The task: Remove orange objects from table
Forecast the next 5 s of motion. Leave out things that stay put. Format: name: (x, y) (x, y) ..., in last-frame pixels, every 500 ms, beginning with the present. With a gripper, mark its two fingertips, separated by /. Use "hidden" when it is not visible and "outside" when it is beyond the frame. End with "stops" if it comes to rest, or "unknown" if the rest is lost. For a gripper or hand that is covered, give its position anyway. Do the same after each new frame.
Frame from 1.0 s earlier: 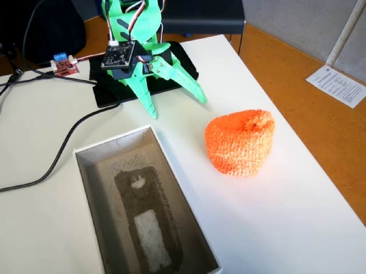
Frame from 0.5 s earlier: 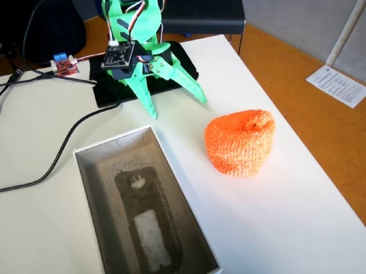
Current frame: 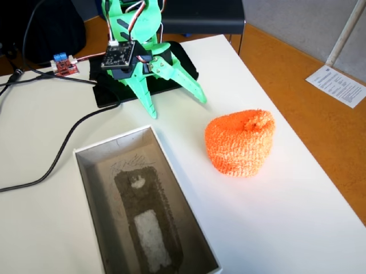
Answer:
orange fuzzy sock: (240, 142) (240, 142) (240, 142) (240, 142) (240, 142) (240, 142) (240, 142) (234, 150) (192, 146) (103, 115) (54, 135)
green robot gripper: (155, 118)/(205, 102) (155, 118)/(205, 102) (155, 118)/(205, 102) (155, 118)/(206, 101) (163, 121)/(213, 98) (193, 137)/(239, 104) (224, 153)/(266, 109) (223, 163)/(253, 131) (188, 154)/(204, 143) (109, 121)/(128, 119) (60, 140)/(79, 139)

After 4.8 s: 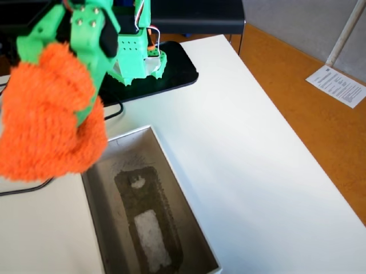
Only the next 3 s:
orange fuzzy sock: (53, 118) (56, 161) (90, 173) (77, 92) hidden hidden hidden
green robot gripper: (58, 126)/(77, 126) (63, 162)/(82, 160) (87, 175)/(104, 173) outside outside outside outside

